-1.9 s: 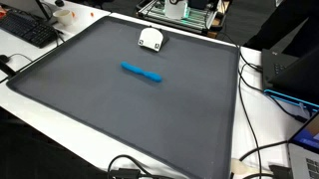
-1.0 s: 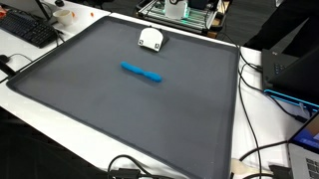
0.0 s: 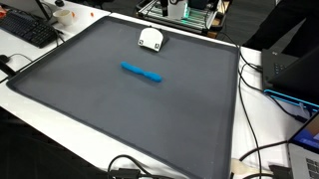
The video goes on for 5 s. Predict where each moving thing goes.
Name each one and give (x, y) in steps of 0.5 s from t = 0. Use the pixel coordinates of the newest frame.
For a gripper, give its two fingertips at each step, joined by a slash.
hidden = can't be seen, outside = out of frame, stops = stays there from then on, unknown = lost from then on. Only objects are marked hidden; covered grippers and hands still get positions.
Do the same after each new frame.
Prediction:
white dough scraper: (151, 39) (151, 39) (151, 39) (151, 39) (150, 39) (150, 39) (149, 37) (145, 33) (141, 29) (141, 26) (149, 33)
gripper: (164, 8)/(165, 17) (159, 19)/(157, 28) (157, 25)/(153, 35) (158, 29)/(153, 39) (157, 32)/(152, 42) (155, 35)/(151, 43) (152, 39)/(152, 40) (150, 39)/(150, 40) (144, 34)/(144, 34) (145, 29)/(146, 29) (155, 36)/(155, 36)

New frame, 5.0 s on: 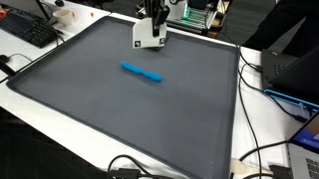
white dough scraper: (149, 33) (154, 48) (153, 55) (153, 58) (154, 60) (154, 67) (152, 70) (151, 73) (150, 75) stops
gripper: (155, 36)/(155, 36) (158, 48)/(159, 48) (156, 53)/(157, 53) (156, 54)/(157, 55) (156, 57)/(157, 57) (156, 63)/(157, 63) (155, 65)/(156, 65) (154, 68)/(155, 68) (153, 70)/(154, 70) stops

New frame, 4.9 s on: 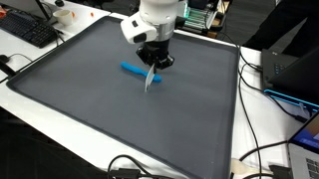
white dough scraper: (150, 77) (151, 76) (151, 75) (154, 72) (155, 67) (153, 60) (146, 57) (144, 60) (143, 64) (142, 67) (142, 69)
gripper: (153, 72)/(154, 72) (153, 72)/(154, 72) (155, 70)/(155, 70) (156, 66)/(157, 67) (158, 61)/(159, 61) (155, 53)/(156, 54) (149, 50)/(150, 51) (147, 55)/(148, 55) (146, 60)/(147, 60) (145, 64)/(146, 64) (145, 66)/(146, 66)

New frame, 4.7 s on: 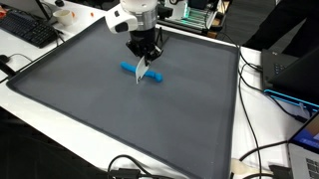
white dough scraper: (142, 69) (142, 69) (142, 70) (143, 69) (146, 65) (149, 60) (148, 56) (145, 53) (141, 54) (139, 60) (138, 63)
gripper: (145, 64)/(146, 65) (145, 66)/(146, 66) (145, 67)/(146, 67) (146, 65)/(147, 66) (148, 62)/(149, 62) (151, 55)/(152, 55) (151, 51)/(152, 51) (147, 47)/(148, 47) (143, 49)/(144, 50) (141, 56)/(142, 56) (140, 58)/(141, 58)

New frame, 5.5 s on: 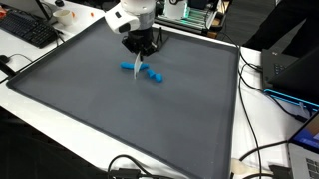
white dough scraper: (138, 65) (138, 66) (138, 65) (140, 62) (142, 58) (143, 55) (138, 51) (133, 52) (130, 55) (129, 60) (128, 65)
gripper: (140, 59)/(140, 59) (140, 61)/(141, 61) (140, 60)/(141, 60) (142, 57)/(143, 57) (144, 53)/(145, 54) (144, 50)/(145, 50) (140, 45)/(141, 45) (133, 46)/(134, 46) (131, 52)/(132, 52) (130, 57)/(131, 57) (130, 60)/(131, 60)

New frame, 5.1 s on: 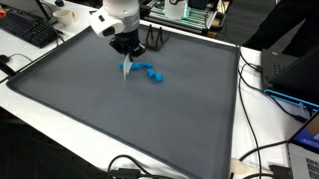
white dough scraper: (128, 66) (128, 64) (129, 62) (131, 57) (136, 46) (142, 35) (148, 24) (156, 27) (155, 31) (153, 33) (151, 34)
gripper: (130, 60)/(130, 60) (130, 60)/(130, 61) (131, 57)/(132, 57) (133, 52)/(134, 53) (133, 43)/(134, 43) (141, 31)/(142, 31) (153, 26)/(153, 26) (160, 28)/(161, 29) (160, 33)/(160, 33) (157, 35)/(157, 35) (155, 36)/(155, 37)

